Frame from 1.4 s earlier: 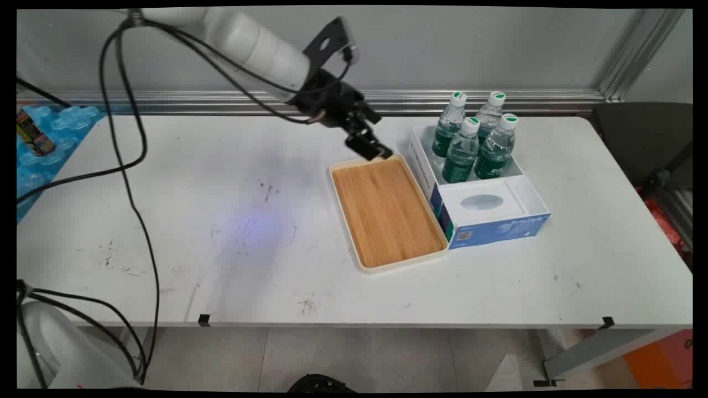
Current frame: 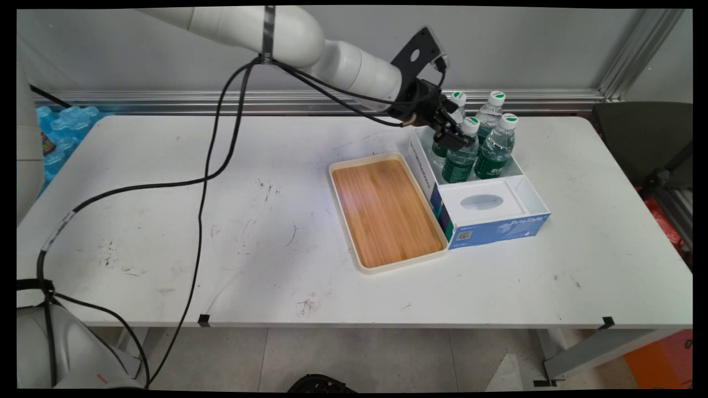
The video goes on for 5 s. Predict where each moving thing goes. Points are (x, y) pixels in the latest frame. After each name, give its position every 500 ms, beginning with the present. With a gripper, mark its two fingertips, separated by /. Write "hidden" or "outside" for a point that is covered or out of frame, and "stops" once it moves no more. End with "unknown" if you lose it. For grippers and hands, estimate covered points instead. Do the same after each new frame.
water bottle with green label: (460, 158) (460, 158) (460, 158) (460, 158) (461, 158) (462, 158) (460, 157) (463, 136) (455, 126) (444, 118) (423, 137)
robot gripper: (469, 143)/(456, 108) (470, 149)/(457, 115) (471, 154)/(459, 122) (471, 159)/(461, 128) (473, 159)/(464, 133) (474, 158)/(467, 139) (472, 156)/(466, 138) (476, 136)/(469, 118) (468, 125)/(461, 108) (459, 117)/(451, 100) (438, 140)/(430, 120)

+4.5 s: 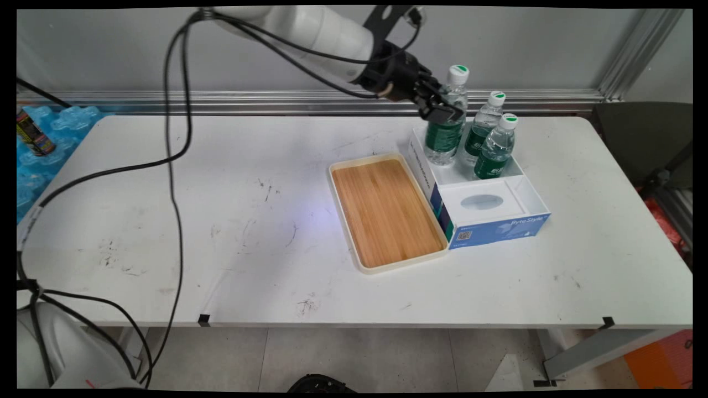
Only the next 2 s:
water bottle with green label: (446, 117) (425, 136) (419, 155) (418, 174) (416, 193)
robot gripper: (460, 115)/(452, 98) (439, 138)/(431, 119) (433, 159)/(424, 138) (430, 179)/(421, 157) (427, 199)/(418, 176)

